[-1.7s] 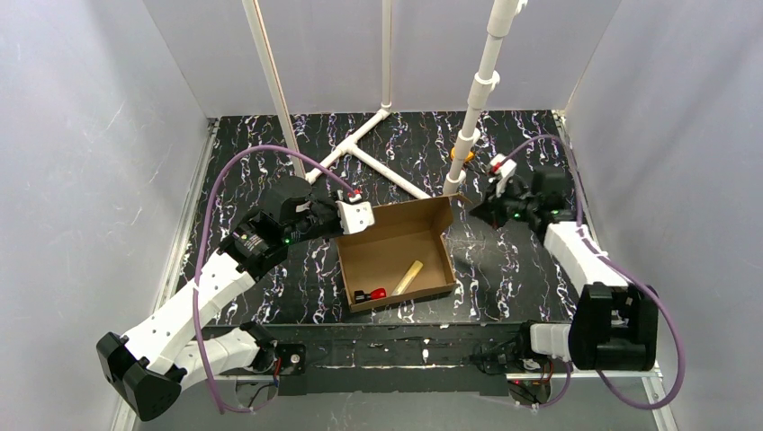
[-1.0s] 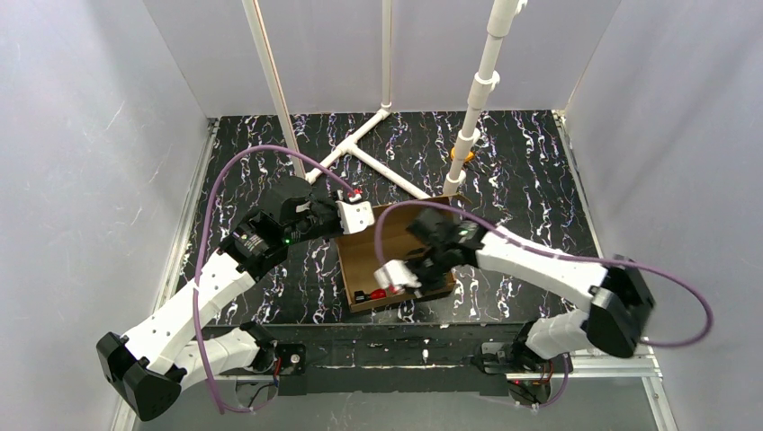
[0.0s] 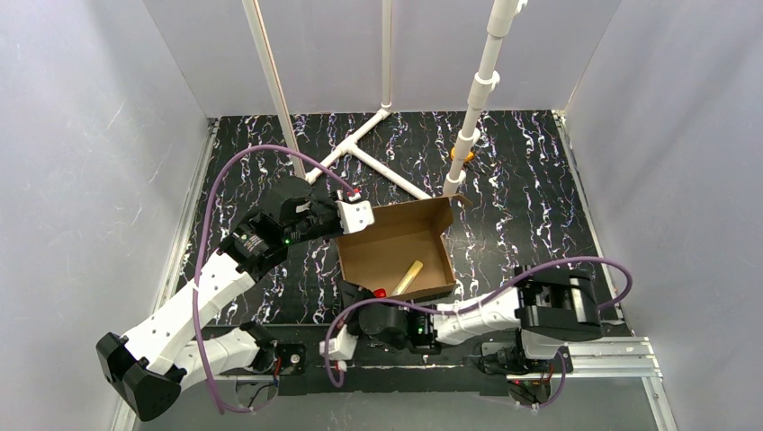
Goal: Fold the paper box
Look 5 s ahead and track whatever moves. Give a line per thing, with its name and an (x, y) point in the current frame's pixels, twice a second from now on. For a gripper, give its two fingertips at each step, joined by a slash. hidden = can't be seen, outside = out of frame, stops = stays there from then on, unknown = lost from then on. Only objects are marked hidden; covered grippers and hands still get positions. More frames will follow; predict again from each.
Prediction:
yellow stick: (408, 277) (408, 277) (409, 275) (404, 262) (401, 254) (401, 253) hidden hidden hidden hidden hidden
small red and black tool: (370, 294) hidden hidden hidden (364, 250) hidden hidden hidden hidden hidden hidden
robot's left gripper: (362, 211)/(362, 211) (363, 212)/(363, 212) (363, 213)/(363, 213) (365, 234)/(365, 234) (365, 238)/(365, 238) (369, 248)/(369, 248) (369, 262)/(371, 270) (370, 267)/(377, 282) (351, 225)/(370, 242) (351, 205)/(369, 223) (349, 213)/(364, 222)
robot's right gripper: (341, 282)/(341, 282) (319, 274)/(319, 274) (336, 246)/(336, 246) (337, 268)/(337, 268) (415, 320)/(415, 320) (457, 297)/(457, 297) (452, 231)/(452, 230) (439, 245)/(439, 245) stops

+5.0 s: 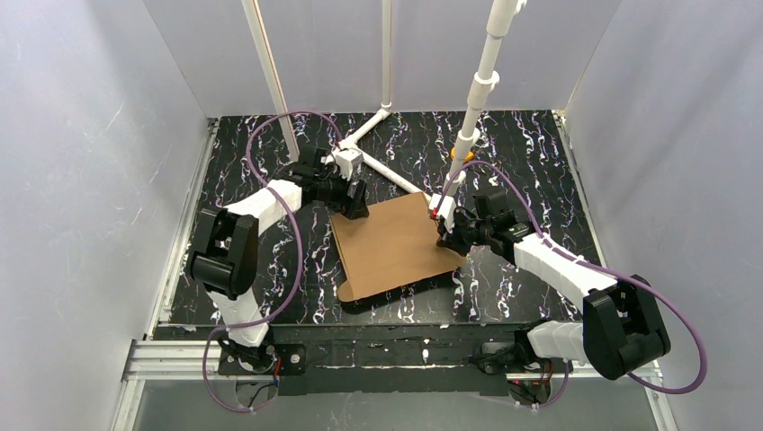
brown cardboard box: (396, 248) (396, 253) (402, 257) (409, 257) (410, 258) (412, 259) (414, 260) (417, 261) stops
robot's left gripper: (350, 200)/(367, 214) (346, 233)/(354, 234) (350, 253)/(357, 251) (357, 258)/(363, 255) (358, 260)/(364, 256) (360, 262)/(367, 258) (356, 261)/(374, 253) (353, 263)/(375, 257) (360, 270)/(375, 264) stops
robot's right gripper: (437, 242)/(437, 242) (436, 244)/(438, 239) (441, 238)/(456, 217) (450, 250)/(466, 257) (454, 248)/(466, 262) (446, 248)/(454, 259) (449, 248)/(449, 248) (452, 249)/(453, 250) (454, 252)/(462, 260) (463, 255)/(463, 255) (467, 255)/(467, 255)

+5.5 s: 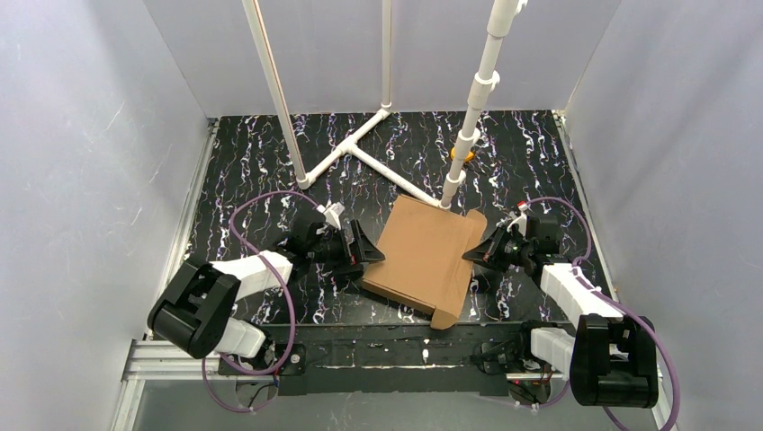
brown cardboard box: (423, 260) (425, 257) (427, 255) (427, 254) (425, 253) (411, 249) (382, 242) (348, 218) (330, 190) (354, 187) (363, 210)
robot's left gripper: (364, 266)/(383, 260) (374, 271)/(390, 263) (384, 272)/(394, 263) (391, 268)/(398, 258) (393, 267)/(398, 260) (381, 265)/(387, 260) (360, 263)/(367, 258) (330, 236)/(344, 234) (305, 205)/(324, 209) (315, 192)/(333, 206) (342, 215)/(354, 230)
robot's right gripper: (467, 255)/(467, 255) (468, 255)/(468, 255) (469, 253)/(469, 253) (470, 252)/(470, 252) (468, 251)/(472, 253) (462, 239)/(480, 249) (467, 228)/(485, 234) (478, 210)/(497, 213) (484, 207)/(501, 210) stops

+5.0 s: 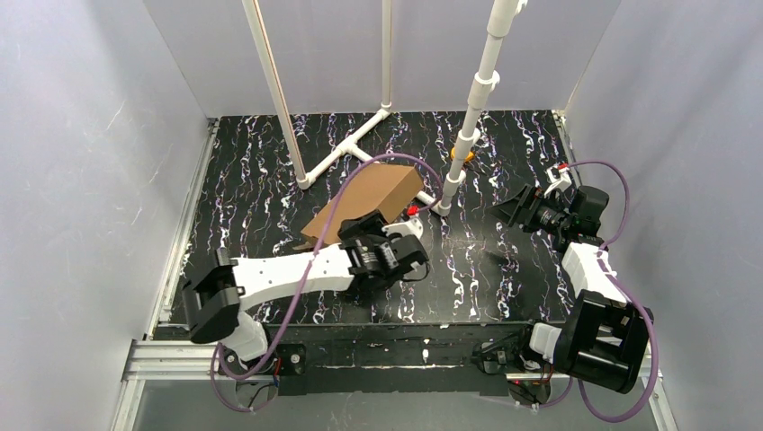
brown cardboard box: (364, 211) (369, 232) (375, 242) (374, 244) (373, 245) (374, 248) stops
robot's left gripper: (348, 224)/(359, 239) (361, 248)/(375, 267) (382, 281)/(404, 310) (327, 229)/(339, 230) (329, 244)/(331, 243) (346, 283)/(347, 282) (352, 280)/(357, 278) (295, 248)/(317, 235) (285, 230)/(299, 217) (293, 222)/(303, 216) (303, 232)/(310, 228)
robot's right gripper: (488, 207)/(505, 212) (490, 207)/(506, 212) (492, 206)/(509, 210) (480, 218)/(483, 217) (430, 256)/(430, 256) (415, 234)/(415, 234) (408, 222)/(411, 211) (373, 265)/(375, 241) (362, 281)/(361, 259) (371, 274)/(369, 252) (382, 263)/(381, 241)

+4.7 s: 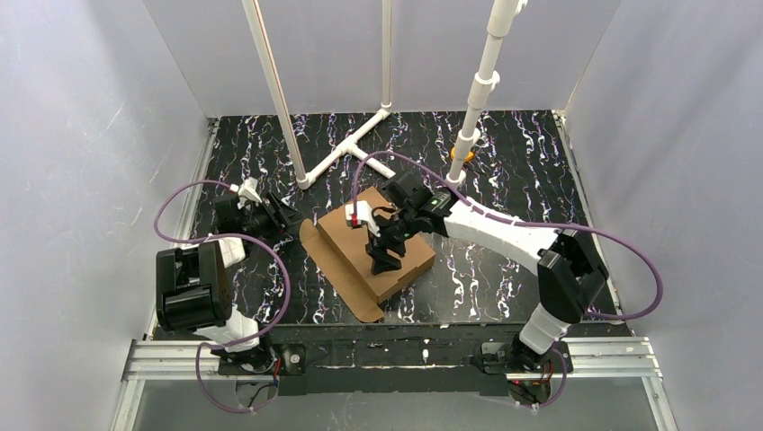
brown cardboard box: (370, 252) (373, 254) (381, 259) (389, 264) (389, 264) (389, 264) (389, 264) (389, 264) (392, 264) stops
white pipe frame: (381, 119) (381, 119) (381, 119) (381, 119) (381, 119) (382, 119) (389, 118) (397, 117) stops
robot's left gripper: (294, 223)/(303, 217) (304, 233)/(311, 230) (319, 251)/(319, 251) (324, 266)/(325, 266) (314, 271)/(326, 270) (306, 275)/(333, 271) (314, 279)/(338, 276) (300, 285)/(325, 279) (312, 272)/(326, 268) (327, 278)/(327, 278) (330, 277)/(330, 277)
robot's right gripper: (372, 273)/(370, 251) (383, 263)/(382, 241) (385, 260)/(385, 238) (379, 265)/(381, 242) (362, 263)/(365, 237) (425, 192)/(427, 189) (452, 178)/(453, 176) (395, 233)/(397, 209) (393, 268)/(390, 245) (389, 261)/(388, 238) (381, 243)/(394, 219)

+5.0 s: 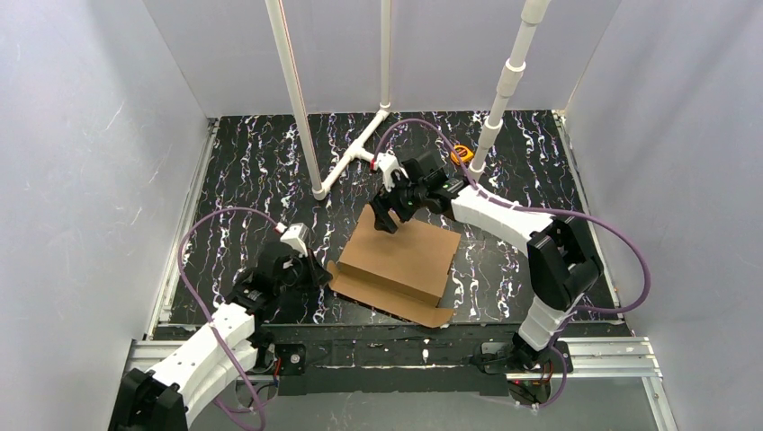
robot's right gripper: (375, 226)/(392, 207) (378, 220)/(398, 205) (382, 211)/(403, 202) stops

